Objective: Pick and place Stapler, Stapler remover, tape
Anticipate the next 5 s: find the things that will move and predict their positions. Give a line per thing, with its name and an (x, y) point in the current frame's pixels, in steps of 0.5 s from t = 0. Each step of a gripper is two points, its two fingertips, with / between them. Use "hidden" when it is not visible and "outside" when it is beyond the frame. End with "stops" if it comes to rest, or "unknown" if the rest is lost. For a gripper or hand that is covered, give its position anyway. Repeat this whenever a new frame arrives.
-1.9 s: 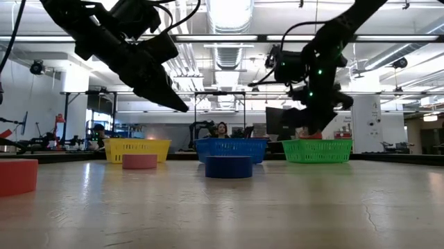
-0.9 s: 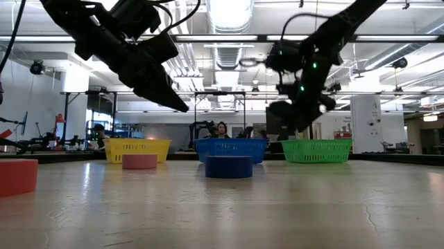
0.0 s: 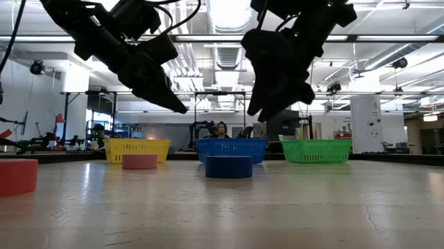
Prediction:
blue tape roll: (229, 167) (229, 167) (234, 167) (286, 144) (306, 111) (321, 129) (323, 141) hidden hidden hidden hidden
robot's left gripper: (185, 111)/(185, 111) (185, 111)/(185, 111) (185, 112)/(185, 111) (185, 112)/(185, 111) (185, 112)/(184, 111) (185, 112)/(184, 111) (185, 112)/(184, 111) (185, 112)/(184, 111) (185, 112)/(184, 111) (183, 113)/(183, 113) (144, 142)/(144, 142)
robot's right gripper: (250, 114)/(259, 120) (232, 152)/(245, 156) (234, 172)/(241, 172) (284, 149)/(285, 148) (308, 112)/(310, 111) (324, 126)/(326, 125) (327, 139)/(330, 137) (325, 141)/(331, 138) (317, 141)/(324, 138) (283, 115)/(290, 113) (280, 114)/(287, 114)

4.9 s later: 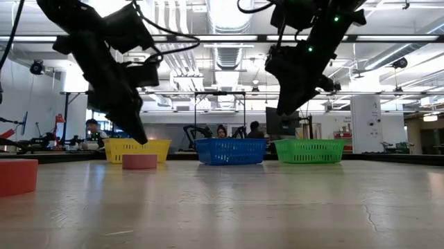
pinkish-red tape roll: (139, 161) (139, 161) (146, 155) (145, 158) (162, 151) (199, 110) (216, 78) (215, 71) (215, 71) (214, 72) (226, 78)
robot's left gripper: (145, 141)/(145, 142) (145, 150)/(146, 150) (150, 163)/(151, 164) (146, 161)/(147, 163) (155, 157)/(155, 158) (211, 98)/(210, 97) (214, 84)/(215, 85) (220, 66)/(221, 66) (220, 65)/(221, 65) (219, 67)/(221, 67) (217, 72)/(220, 72)
robot's right gripper: (279, 114)/(286, 114) (280, 119)/(287, 119) (279, 118)/(286, 118) (278, 118)/(285, 118) (273, 115)/(279, 117) (238, 77)/(241, 85) (232, 71)/(238, 79) (223, 56)/(230, 65) (217, 61)/(225, 70) (217, 64)/(224, 71) (219, 68)/(224, 73)

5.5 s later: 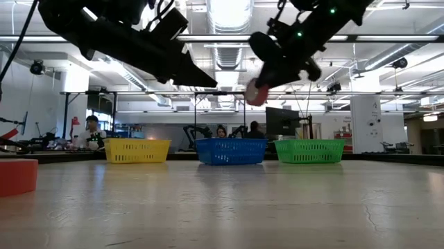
pinkish-red tape roll: (257, 92) (297, 119) (300, 134) (297, 138) stops
red tape roll: (7, 178) (7, 178) (7, 178) (7, 178) (7, 178) (7, 178) (7, 178) (7, 178) (7, 178) (84, 159) (169, 118)
robot's left gripper: (212, 84)/(216, 84) (211, 86)/(214, 87) (211, 87)/(214, 87) (211, 87)/(214, 87) (211, 87)/(214, 87) (214, 86)/(216, 85) (177, 102)/(167, 98) (63, 134)/(37, 128) (40, 162)/(12, 160) (60, 164)/(54, 165) (196, 81)/(196, 83)
robot's right gripper: (255, 86)/(261, 88) (295, 113)/(302, 113) (299, 132)/(306, 131) (294, 136)/(302, 136) (298, 137)/(308, 135) (300, 107)/(310, 108) (303, 90)/(312, 92) (303, 90)/(312, 92) (303, 90)/(312, 92) (304, 92)/(313, 94) (293, 85)/(302, 91)

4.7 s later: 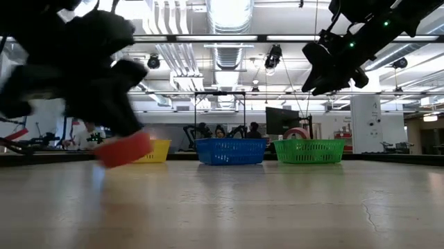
red tape roll: (123, 149) (200, 96) (221, 87) (228, 88) (239, 91) (264, 98) (290, 106) (303, 116) (296, 131) (292, 139) (290, 141)
robot's left gripper: (136, 136)/(133, 137) (208, 73)/(210, 74) (220, 80)/(222, 81) (225, 77)/(228, 78) (224, 81)/(227, 83) (224, 86)/(229, 89) (219, 96)/(224, 100) (219, 96)/(225, 99) (220, 98)/(226, 101) (219, 95)/(223, 97) (180, 53)/(182, 53)
robot's right gripper: (304, 92)/(313, 94) (273, 73)/(279, 83) (238, 74)/(244, 86) (225, 83)/(231, 94) (230, 91)/(233, 96) (239, 107)/(243, 111) (274, 105)/(278, 107) (301, 124)/(307, 124) (291, 132)/(298, 130) (290, 118)/(298, 116) (307, 73)/(312, 75)

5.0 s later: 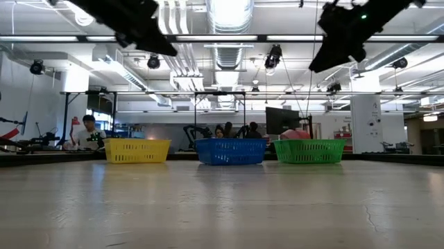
robot's left gripper: (176, 53)/(178, 53) (137, 63)/(137, 63) (121, 53)/(121, 52) (112, 60)/(112, 60) (113, 65)/(113, 65) (113, 69)/(113, 68) stops
robot's right gripper: (309, 71)/(314, 73) (323, 47)/(324, 49) (337, 48)/(337, 48) (348, 51)/(348, 51) (348, 70)/(348, 70) (344, 75)/(344, 75) stops

